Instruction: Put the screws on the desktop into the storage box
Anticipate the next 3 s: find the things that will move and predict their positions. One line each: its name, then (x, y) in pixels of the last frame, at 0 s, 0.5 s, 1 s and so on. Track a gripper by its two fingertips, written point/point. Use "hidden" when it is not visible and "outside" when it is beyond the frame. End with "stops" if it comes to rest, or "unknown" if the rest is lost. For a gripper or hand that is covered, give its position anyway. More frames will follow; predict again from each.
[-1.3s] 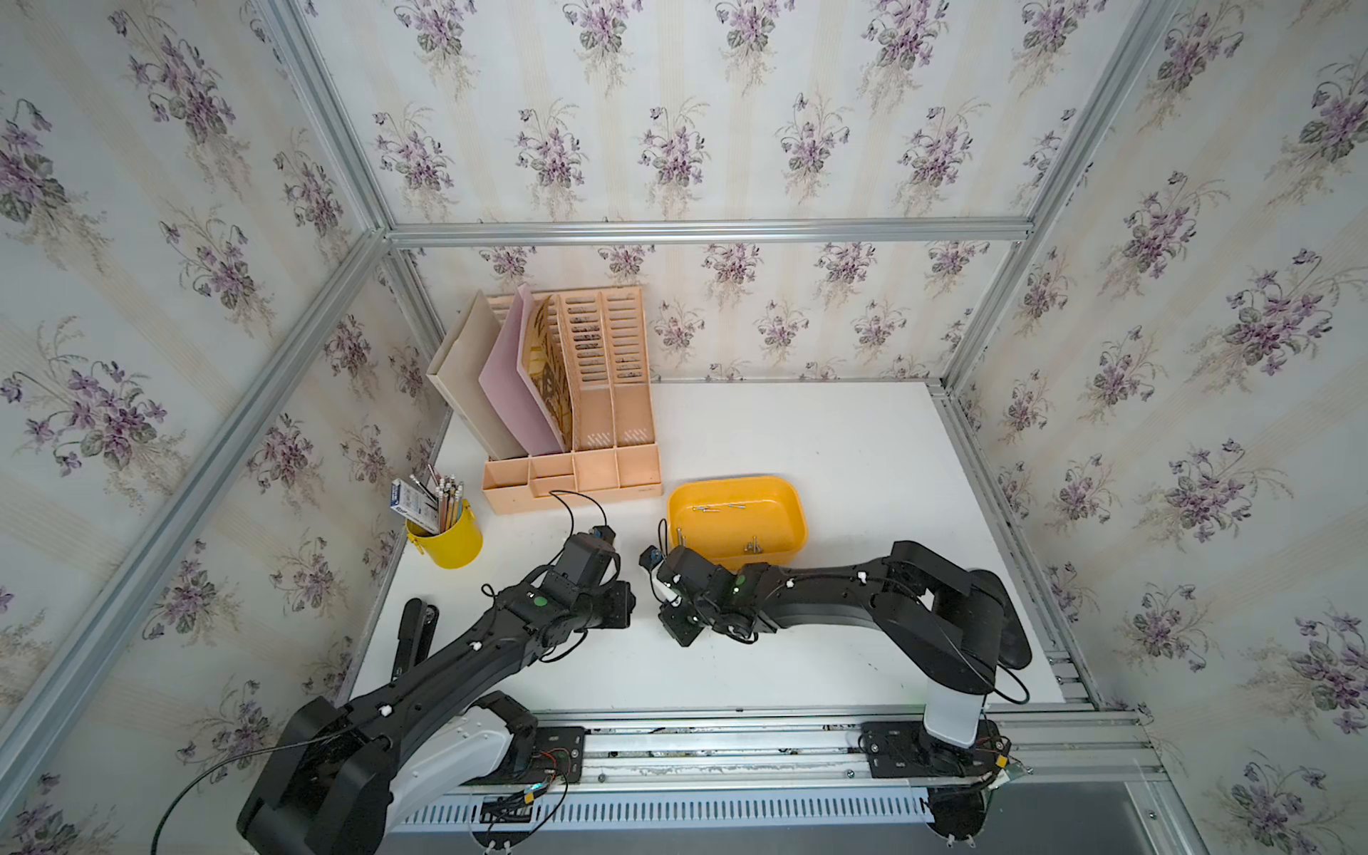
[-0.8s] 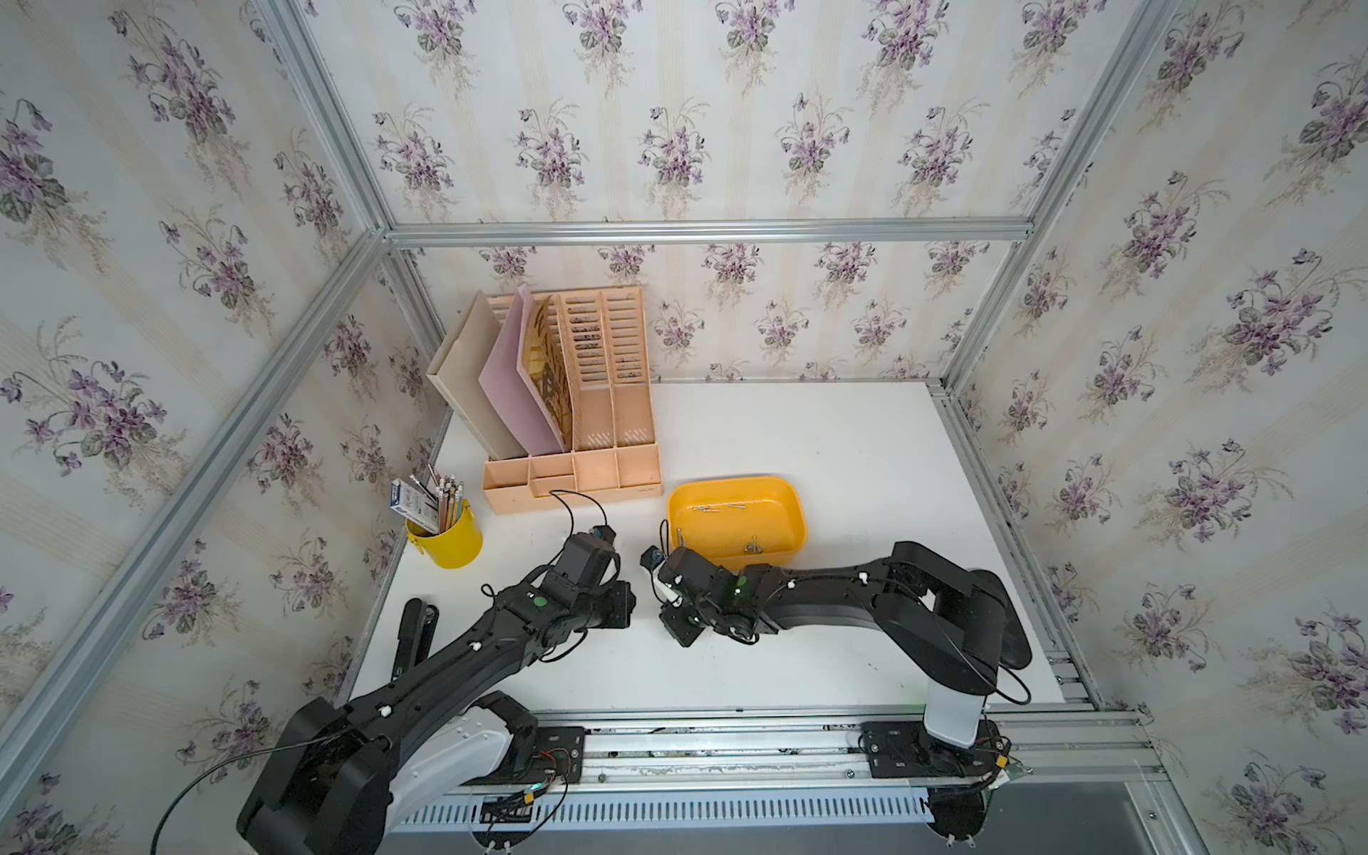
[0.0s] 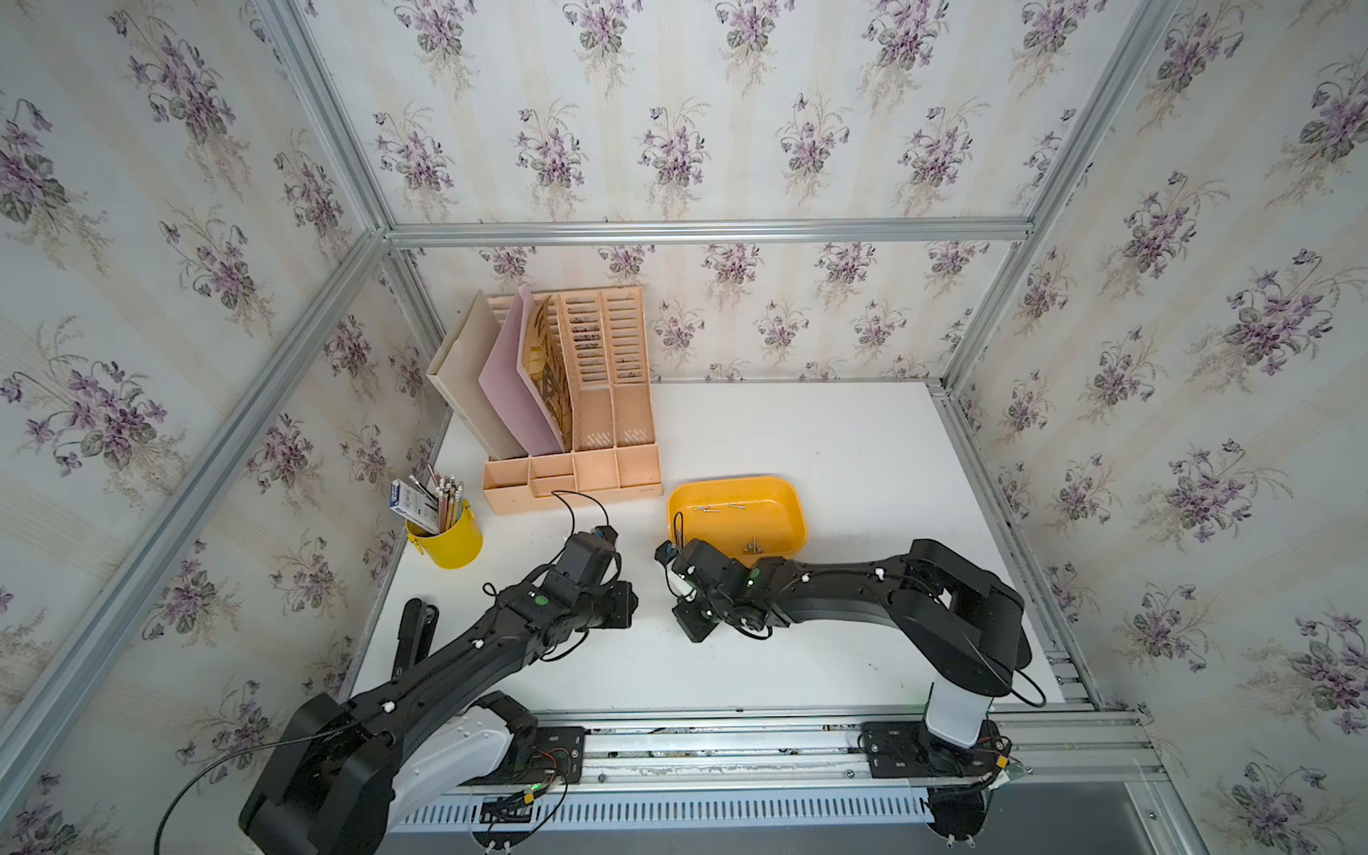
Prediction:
robot's left gripper: (626, 603)/(637, 603) (635, 602)/(646, 603) (649, 590)/(662, 591) (620, 520)/(669, 524) (527, 505)/(579, 510) (528, 499)/(577, 504) (527, 494)/(576, 499)
robot's right gripper: (684, 615)/(685, 614) (713, 557)/(714, 556) (728, 524)/(733, 521) (735, 487)/(777, 471) (837, 480)/(884, 473) (856, 492)/(906, 492) (864, 489)/(915, 491)

